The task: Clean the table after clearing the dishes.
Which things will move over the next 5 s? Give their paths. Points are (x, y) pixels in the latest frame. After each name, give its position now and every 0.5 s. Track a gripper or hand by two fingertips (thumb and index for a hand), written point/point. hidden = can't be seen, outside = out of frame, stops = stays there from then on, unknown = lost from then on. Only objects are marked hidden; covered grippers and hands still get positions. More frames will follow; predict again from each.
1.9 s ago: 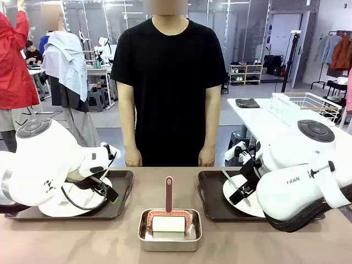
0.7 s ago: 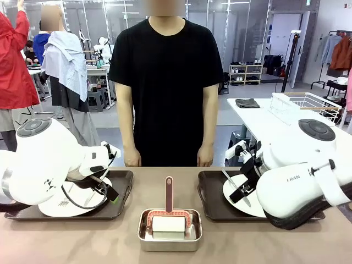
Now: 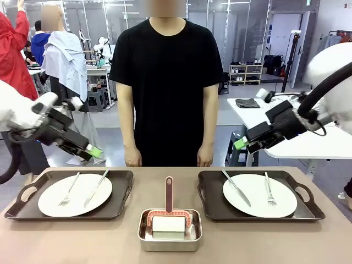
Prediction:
dark brown tray: (260, 196) (260, 196) (260, 196) (260, 196) (260, 196) (260, 196) (260, 196) (260, 196) (255, 190) (246, 181) (240, 166)
white plate: (260, 196) (260, 196) (260, 196) (260, 196) (260, 196) (260, 196) (260, 196) (260, 196) (255, 189) (248, 178) (243, 162)
silver knife: (237, 188) (237, 188) (237, 188) (237, 188) (237, 188) (237, 188) (237, 188) (237, 188) (234, 184) (229, 177) (228, 163)
silver fork: (269, 190) (269, 190) (269, 190) (269, 190) (269, 190) (269, 190) (269, 190) (269, 190) (263, 183) (253, 172) (245, 156)
hand on the left: (141, 166)/(137, 170) (142, 165)/(138, 169) (141, 165)/(138, 168) (140, 165)/(136, 168) (141, 164)/(137, 168) (140, 164)/(137, 168) (146, 164)/(142, 167) (181, 165)/(178, 171) (196, 174)/(194, 181) (194, 171)/(192, 179) (199, 163)/(197, 171)
hand on the right: (198, 164)/(202, 168) (199, 164)/(203, 168) (198, 164)/(202, 168) (197, 164)/(201, 167) (197, 164)/(201, 167) (197, 164)/(200, 167) (201, 159)/(204, 164) (252, 159)/(257, 164) (274, 159)/(279, 163) (259, 155)/(264, 156) (244, 144)/(249, 143)
robot's left gripper: (98, 156)/(91, 159) (91, 154)/(93, 170) (90, 153)/(92, 169) (57, 148)/(60, 163) outside outside stops
robot's right gripper: (249, 151)/(237, 146) (250, 165)/(248, 147) (252, 164)/(251, 146) (284, 153)/(286, 133) outside outside stops

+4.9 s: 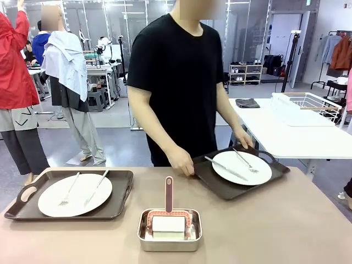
dark brown tray: (239, 172) (243, 144) (248, 127) (254, 118) (261, 117) stops
white plate: (242, 168) (245, 141) (249, 125) (252, 116) (260, 114) stops
silver knife: (226, 168) (237, 143) (244, 127) (251, 118) (260, 116) (260, 116) (260, 116) (260, 116) hidden hidden hidden
silver fork: (245, 161) (244, 136) (245, 121) (249, 114) (257, 112) (256, 112) (256, 112) (256, 112) hidden (256, 112) (256, 112)
hand on the left: (194, 167)/(192, 175) (219, 147)/(216, 153) (238, 133)/(234, 139) (254, 123)/(251, 129) (263, 121)/(260, 126) (262, 120)/(259, 125) (261, 110)/(263, 111) (257, 116)/(261, 116) outside (254, 105)/(252, 107) outside
hand on the right: (246, 148)/(252, 147) (235, 126)/(240, 126) outside outside outside outside outside outside outside outside outside
robot's right gripper: outside outside outside outside (344, 147)/(349, 128) (287, 181)/(285, 176) (283, 198)/(281, 199) (283, 194)/(281, 195) (223, 161)/(222, 169) (184, 158)/(186, 168) (176, 174)/(175, 183)

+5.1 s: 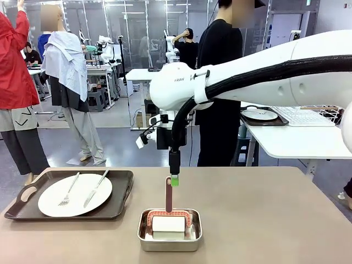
pink lint roller: (169, 213) (169, 213) (169, 213) (169, 213) (169, 213) (169, 205) (179, 172) (215, 164) (220, 170) (226, 175) (222, 184)
silver fork: (256, 112) (256, 112) hidden hidden hidden hidden (256, 112) hidden hidden (260, 84) (261, 82)
hand on the left: outside outside outside outside outside outside (283, 93)/(285, 93) outside outside (259, 85)/(260, 90) (259, 82)/(260, 86)
robot's right gripper: (175, 177)/(174, 187) (172, 184)/(170, 195) (171, 191)/(169, 200) (170, 197)/(169, 201) (170, 197)/(169, 200) (170, 196)/(170, 198) (186, 153)/(183, 154) (232, 157)/(227, 156) (241, 169)/(237, 167) (241, 166)/(236, 164) (235, 177)/(231, 174)

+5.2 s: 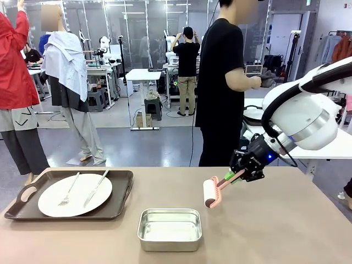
pink lint roller: (219, 189) (217, 197) (223, 199) (247, 199) (284, 200) (296, 199) (309, 198) (317, 192) (319, 186) stops
white plate: (260, 114) (260, 114) (260, 114) (260, 114) (260, 114) (260, 114) (260, 114) (260, 114) (260, 114) (258, 108) (258, 95)
silver fork: (262, 80) (265, 74) (259, 77) (259, 76) (257, 78) (265, 85) (274, 92) (279, 96) hidden hidden hidden
gray cloth: (265, 80) (257, 74) (260, 77) (257, 72) (260, 77) (253, 82) (247, 87) (244, 90) hidden (258, 93) (271, 90)
hand on the left: (260, 79)/(261, 83) (262, 75)/(263, 79) (255, 76)/(256, 80) (257, 75)/(258, 79) (254, 75)/(255, 79) (264, 82)/(266, 84) (274, 88)/(277, 88) (279, 97)/(281, 98) (271, 108)/(272, 112) (264, 106)/(263, 112) (265, 88)/(261, 96)
hand on the right: outside outside outside (251, 69)/(256, 70) outside outside outside outside outside outside (262, 87)/(268, 88)
robot's right gripper: (231, 182)/(227, 179) (229, 190)/(225, 187) (235, 193)/(232, 189) (263, 193)/(259, 190) (295, 191)/(291, 188) (314, 188)/(308, 187) (324, 188)/(318, 187) (326, 178)/(320, 177) (329, 174)/(323, 173) stops

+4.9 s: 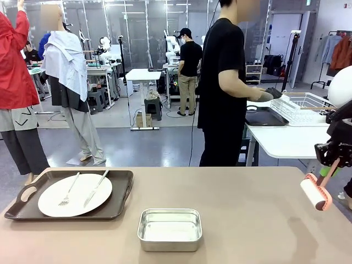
pink lint roller: (319, 188) (316, 180) (262, 160) (203, 184) (190, 190) (186, 192) (176, 197) (169, 209) (167, 216) stops
white plate: (256, 97) (269, 87) (267, 82) hidden hidden hidden hidden hidden hidden hidden hidden
gray cloth: (270, 93) (272, 77) (269, 78) hidden hidden hidden hidden hidden hidden hidden hidden
hand on the left: (265, 90)/(260, 98) (267, 80)/(266, 88) (268, 79)/(266, 84) outside outside outside outside outside outside outside outside
hand on the right: (262, 89)/(267, 91) (262, 77)/(269, 77) outside outside outside outside outside outside outside outside outside
robot's right gripper: (330, 175)/(323, 174) (329, 173)/(323, 173) (267, 142)/(263, 144) (205, 173)/(203, 177) (197, 175)/(196, 180) (196, 177)/(195, 182) (174, 180)/(174, 185) (169, 195)/(168, 200) (168, 203)/(167, 207) (169, 201)/(169, 205) (171, 191)/(170, 207)

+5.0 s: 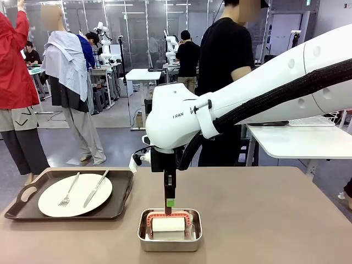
hand on the left: outside (217, 137)/(221, 140) (223, 133)/(227, 136) (228, 131)/(231, 132) (223, 133)/(228, 134) (198, 139)/(202, 141) (162, 146)/(163, 150) (130, 151)/(127, 156) (102, 154)/(97, 158) (75, 157)/(67, 161) (50, 175)/(42, 175)
hand on the right: outside outside outside outside outside outside outside (193, 149)/(195, 153) (168, 156)/(171, 163) (143, 164)/(147, 172) (132, 175)/(136, 179)
robot's right gripper: (171, 191)/(170, 207) (173, 177)/(172, 194) (177, 169)/(175, 186) (176, 168)/(174, 184) (175, 168)/(174, 185) (179, 157)/(174, 169) (226, 149)/(223, 144) (318, 175)/(323, 158) outside outside outside

